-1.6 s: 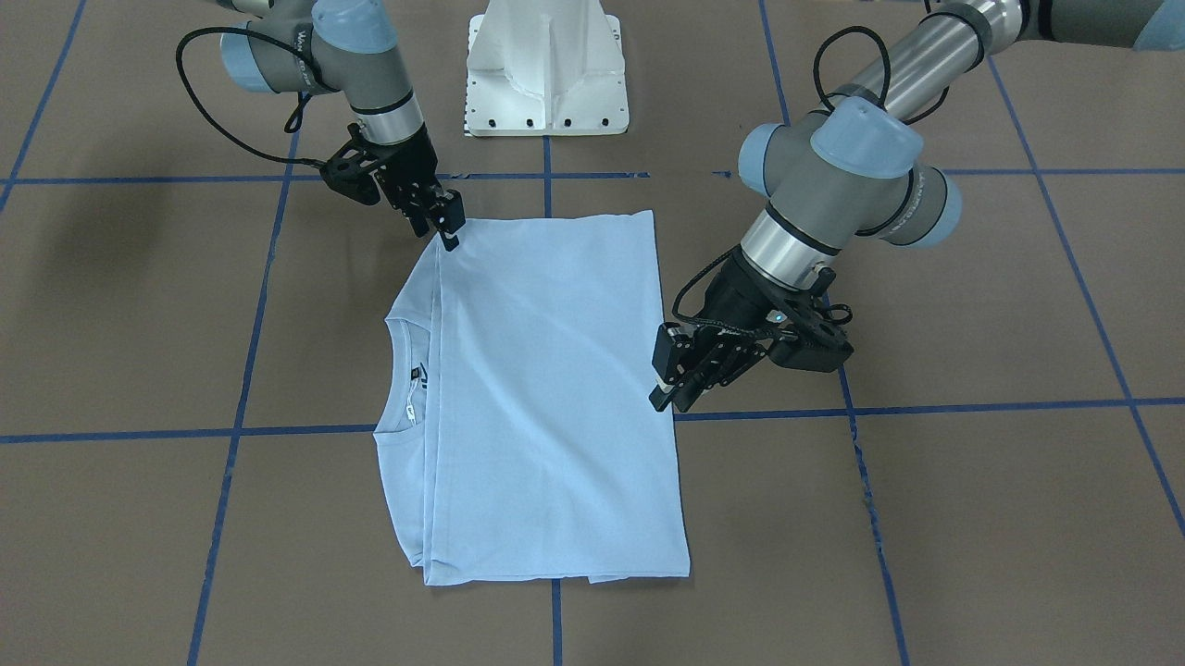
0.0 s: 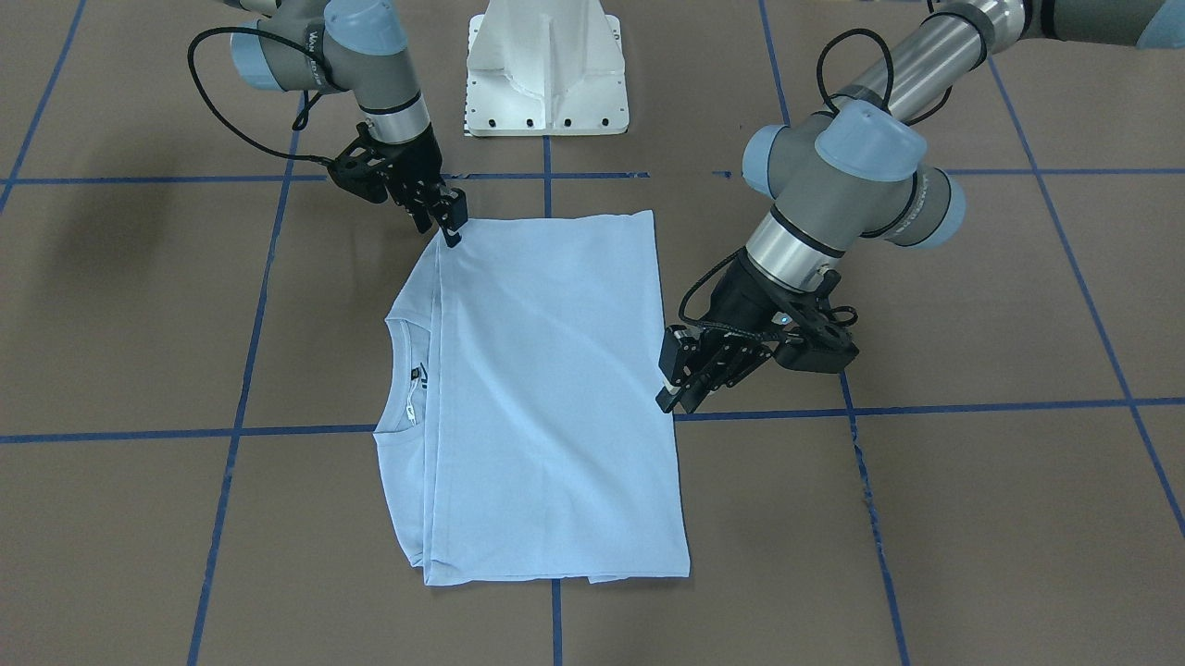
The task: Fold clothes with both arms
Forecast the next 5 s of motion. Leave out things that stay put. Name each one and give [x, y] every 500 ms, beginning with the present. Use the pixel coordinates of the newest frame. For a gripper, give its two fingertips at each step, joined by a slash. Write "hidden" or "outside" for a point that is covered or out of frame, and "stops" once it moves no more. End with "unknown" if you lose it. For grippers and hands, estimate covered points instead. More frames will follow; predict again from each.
robot's left gripper: [682, 411]/[661, 410] [685, 409]/[664, 408] [694, 402]/[673, 401] [702, 400]/[681, 399] [703, 400]/[682, 399] stops

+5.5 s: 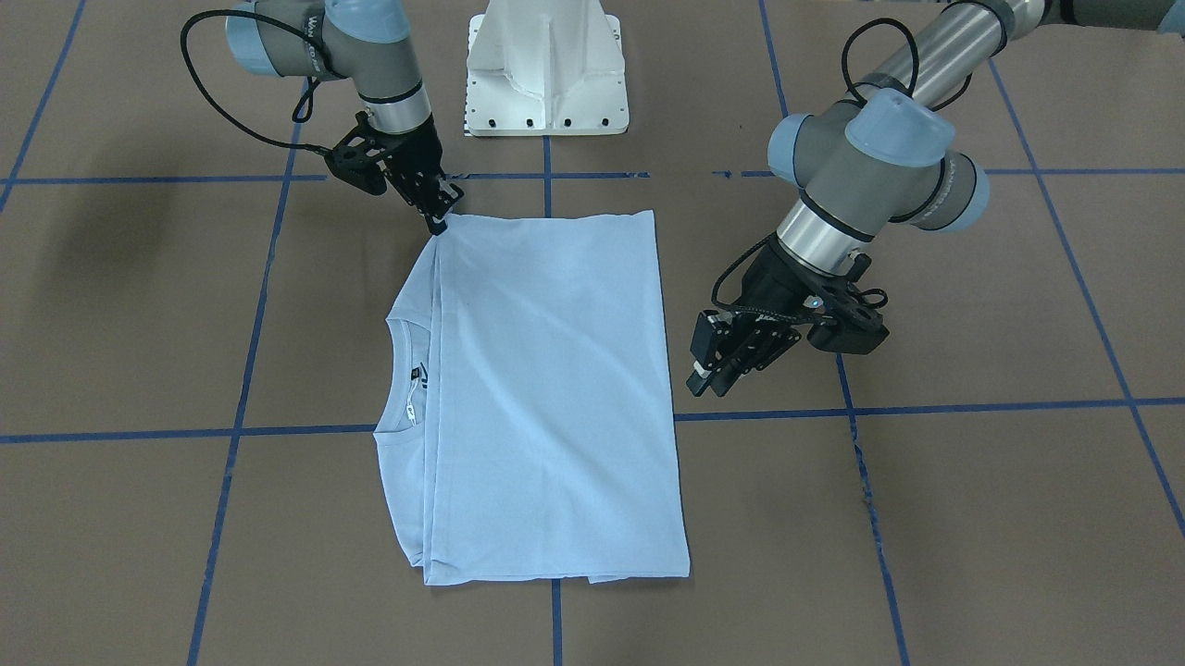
light blue T-shirt: [533, 403] [527, 392] [526, 390] [526, 390] [526, 389] [529, 358] [532, 330] [535, 334] [538, 339] [541, 344] [557, 375]
robot's left gripper: [713, 393]/[691, 393] [703, 338]/[685, 338] [662, 253]/[641, 257] [652, 222]/[629, 228] [643, 210]/[622, 215] [626, 205]/[626, 205] [616, 127]/[616, 127] [620, 99]/[619, 99] [652, 206]/[651, 207] [665, 285]/[664, 285] [711, 434]/[709, 435]
robot's right gripper: [439, 233]/[439, 233] [430, 221]/[430, 221] [431, 219]/[430, 219] [432, 218]/[431, 218] [432, 218]/[432, 218] [432, 217]/[432, 217] [427, 169]/[426, 169] [413, 145]/[413, 145] [421, 261]/[421, 261] [430, 326]/[430, 326] [440, 426]/[433, 423]

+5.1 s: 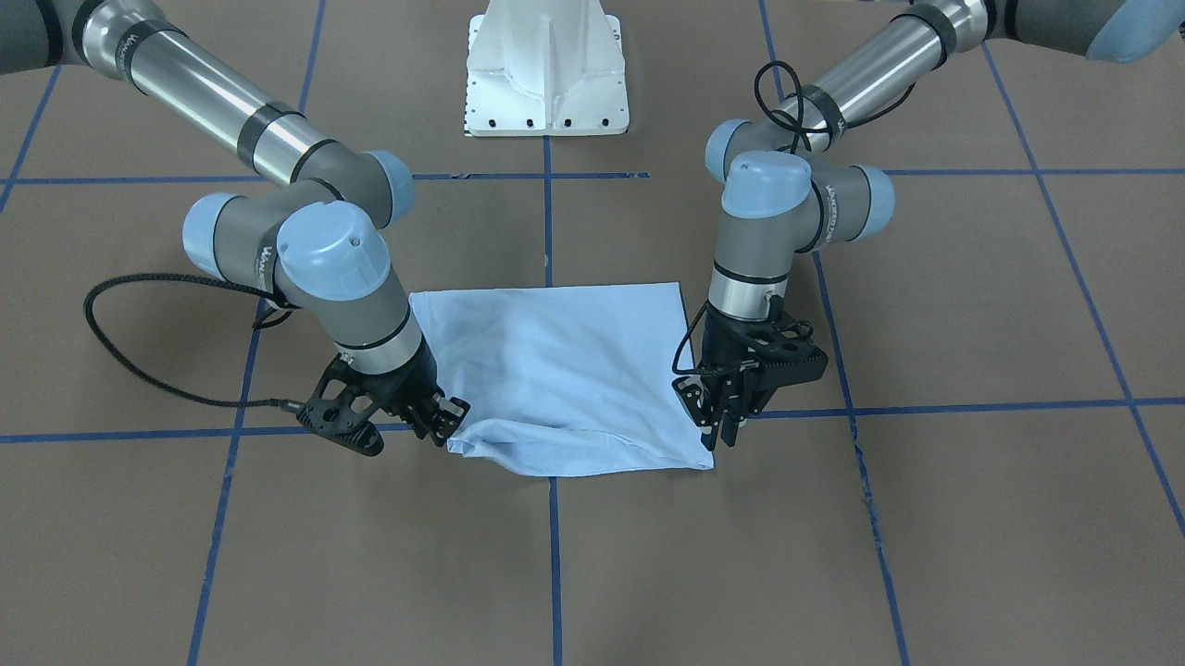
robot's left gripper: [719, 448]/[713, 449] [759, 448]/[696, 455] [933, 410]/[858, 397] outside/[1183, 334] outside outside outside/[1138, 255] outside/[1151, 236] outside stops
robot's right gripper: [441, 442]/[428, 437] [377, 488]/[315, 474] [193, 472]/[123, 462] outside outside outside stops

